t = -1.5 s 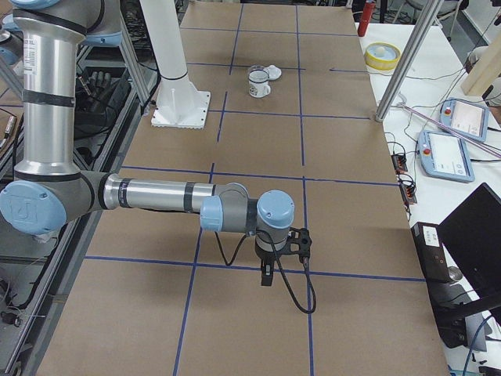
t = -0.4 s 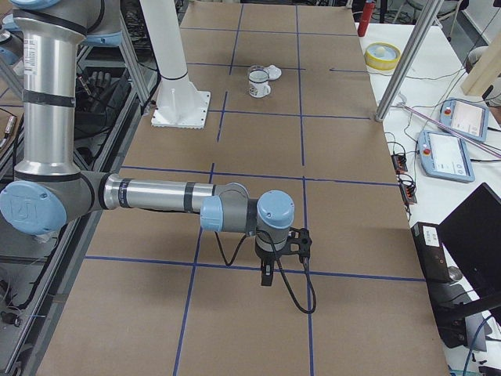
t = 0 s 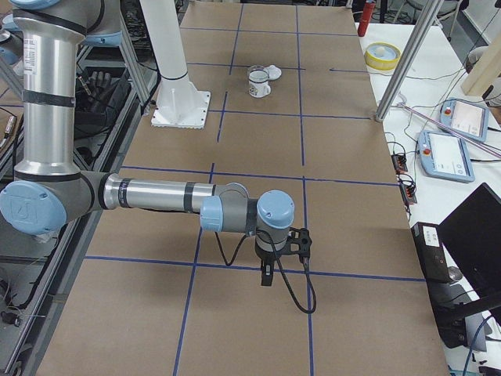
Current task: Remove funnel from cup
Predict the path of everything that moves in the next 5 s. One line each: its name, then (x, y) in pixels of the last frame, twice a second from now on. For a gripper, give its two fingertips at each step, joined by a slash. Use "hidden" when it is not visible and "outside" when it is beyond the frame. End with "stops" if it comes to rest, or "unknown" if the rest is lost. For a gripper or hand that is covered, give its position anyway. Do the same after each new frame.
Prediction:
clear funnel: (258, 74) (258, 74) (258, 74) (258, 74) (257, 74) (257, 74) (256, 72) (269, 51) (281, 38) (295, 49) (308, 59)
robot's left gripper: outside/(288, 5) (284, 27)/(285, 34) (272, 50)/(272, 60) (257, 69)/(257, 79) (256, 78)/(256, 88) (256, 83)/(257, 87) (259, 80)/(259, 80) (271, 48)/(271, 49) (298, 38)/(298, 38) (323, 44)/(324, 43) (325, 58)/(326, 58)

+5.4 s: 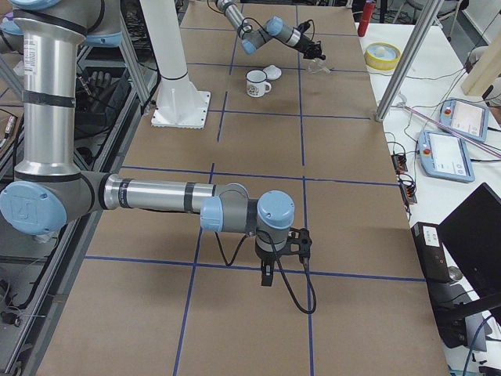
robot's left gripper: (322, 66)/(322, 66) (323, 67)/(324, 67) (325, 68)/(325, 68) (323, 70)/(327, 67) (319, 70)/(329, 64) (313, 67)/(321, 65) (294, 60)/(300, 61) (282, 55)/(285, 60) (280, 55)/(282, 63) (279, 62)/(280, 70) (274, 67)/(275, 75)

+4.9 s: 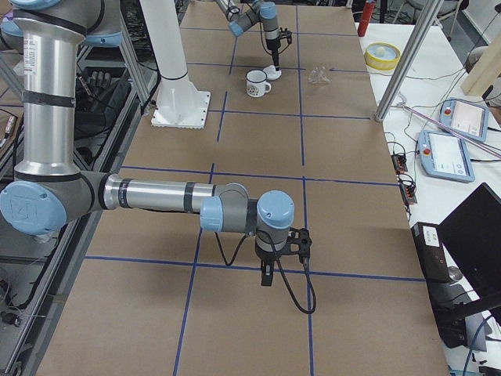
white lid with knob: (272, 73) (272, 73) (272, 73) (272, 73) (271, 68) (271, 60) (270, 54) (263, 61) (255, 69) (254, 72) (255, 73)
robot's left gripper: (275, 66)/(275, 75) (272, 68)/(273, 76) (272, 69)/(272, 75) (272, 69)/(272, 74) (273, 68)/(273, 72) (272, 55)/(273, 58) (264, 52)/(265, 55) (253, 64)/(255, 67) (253, 68)/(255, 71) stops

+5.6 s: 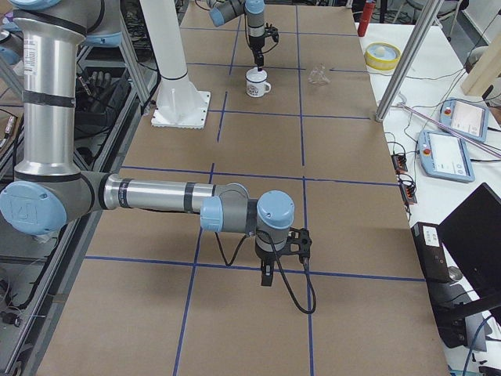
robot's left gripper: (256, 66)/(259, 74) (258, 62)/(261, 72) (280, 46)/(281, 55) (305, 25)/(304, 34) (313, 3)/(311, 11) outside/(294, 0) outside/(283, 0) outside/(276, 2) stops

